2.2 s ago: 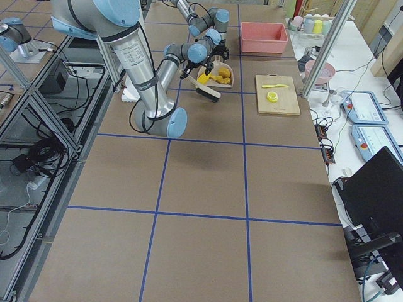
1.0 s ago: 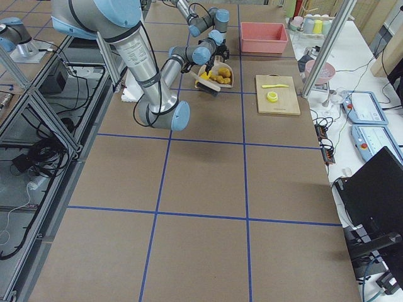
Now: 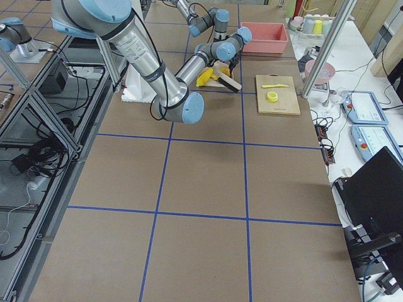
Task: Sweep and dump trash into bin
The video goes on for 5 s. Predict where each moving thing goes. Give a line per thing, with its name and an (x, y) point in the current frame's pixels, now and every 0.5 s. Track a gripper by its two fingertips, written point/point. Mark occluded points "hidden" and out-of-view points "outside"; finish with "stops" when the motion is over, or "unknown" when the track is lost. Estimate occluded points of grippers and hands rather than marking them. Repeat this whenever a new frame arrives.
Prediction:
beige hand brush with black bristles: (227, 81) (225, 94) (223, 112) (219, 139) (215, 165) (212, 183) (210, 186) stops
yellow toy corn cob: (205, 77) (205, 77) (205, 77) (205, 77) (205, 77) (205, 77) (205, 77) (208, 78) (212, 80) (215, 80) (217, 80)
robot's right gripper: (205, 64)/(203, 67) (200, 78)/(198, 81) (196, 101)/(195, 104) (191, 131)/(190, 135) (186, 161)/(186, 166) (182, 180)/(182, 186) (180, 181)/(179, 187) (179, 183)/(178, 188) (181, 184)/(181, 189) (182, 182)/(181, 188) (183, 177)/(181, 190)

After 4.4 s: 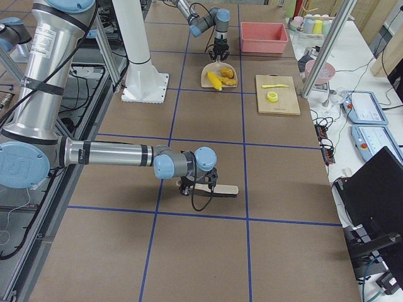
beige dustpan: (219, 74) (219, 74) (219, 74) (221, 71) (223, 67) (226, 63) (235, 47) (246, 29) (256, 11) (255, 9) (252, 10)
yellow toy corn cob: (215, 81) (216, 80) (218, 80) (220, 77) (223, 71) (226, 66) (236, 49) (247, 30) (259, 10) (260, 9) (258, 12)
brown toy potato: (227, 73) (227, 73) (227, 72) (228, 70) (231, 65) (233, 61) (238, 45) (244, 27) (250, 10) hidden hidden
tan toy ginger root: (227, 81) (228, 81) (229, 82) (232, 79) (235, 73) (239, 68) hidden hidden hidden hidden hidden
robot's left gripper: (219, 68)/(214, 68) (219, 68)/(214, 68) (219, 68)/(214, 68) (219, 68)/(214, 67) (220, 66)/(215, 66) (223, 61)/(218, 61) (230, 52)/(226, 52) (245, 34)/(240, 36) (245, 14)/(242, 16) (236, 12)/(234, 13) (226, 13)/(225, 14)
robot's right gripper: (182, 183)/(181, 188) (183, 178)/(181, 190) (184, 174)/(182, 190) (189, 175)/(186, 194) (193, 187)/(188, 208) (191, 205)/(183, 229) (190, 209)/(181, 233) (190, 207)/(181, 231) (193, 205)/(186, 230) (189, 206)/(180, 231) (189, 204)/(181, 228)

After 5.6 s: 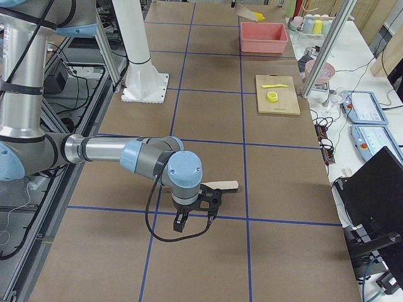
beige dustpan: (248, 12) (251, 12) (254, 13) (255, 13) (253, 12) (251, 12) (246, 21) (240, 38) (232, 52) (224, 62) (218, 68)
yellow toy corn cob: (256, 16) (261, 25) (266, 33) (269, 40) stops
robot's left gripper: (233, 11)/(234, 10) (240, 12)/(242, 11) (240, 12)/(241, 10) (240, 11)/(241, 9) (239, 7)/(239, 5) (235, 5)/(234, 3) (239, 18)/(235, 18) (240, 35)/(235, 37) (231, 48)/(226, 48) (222, 57)/(217, 57) (221, 61)/(216, 60)
robot's right gripper: (190, 201)/(182, 225) (190, 200)/(183, 224) (191, 199)/(183, 224) (192, 199)/(184, 223) (192, 199)/(184, 223) (191, 200)/(183, 224) (191, 200)/(183, 225) (197, 200)/(194, 223) (199, 199)/(198, 222) (200, 198)/(200, 220) (201, 196)/(201, 219)

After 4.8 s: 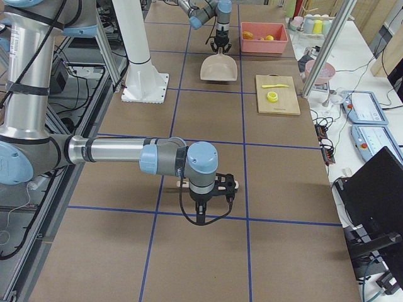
robot's left gripper: (221, 60)/(216, 60) (220, 63)/(215, 62) (219, 63)/(215, 63) (219, 64)/(215, 63) (219, 64)/(215, 63) (220, 64)/(215, 64) (222, 65)/(214, 63) (227, 59)/(215, 57) (241, 40)/(228, 41) (258, 3)/(246, 8) outside

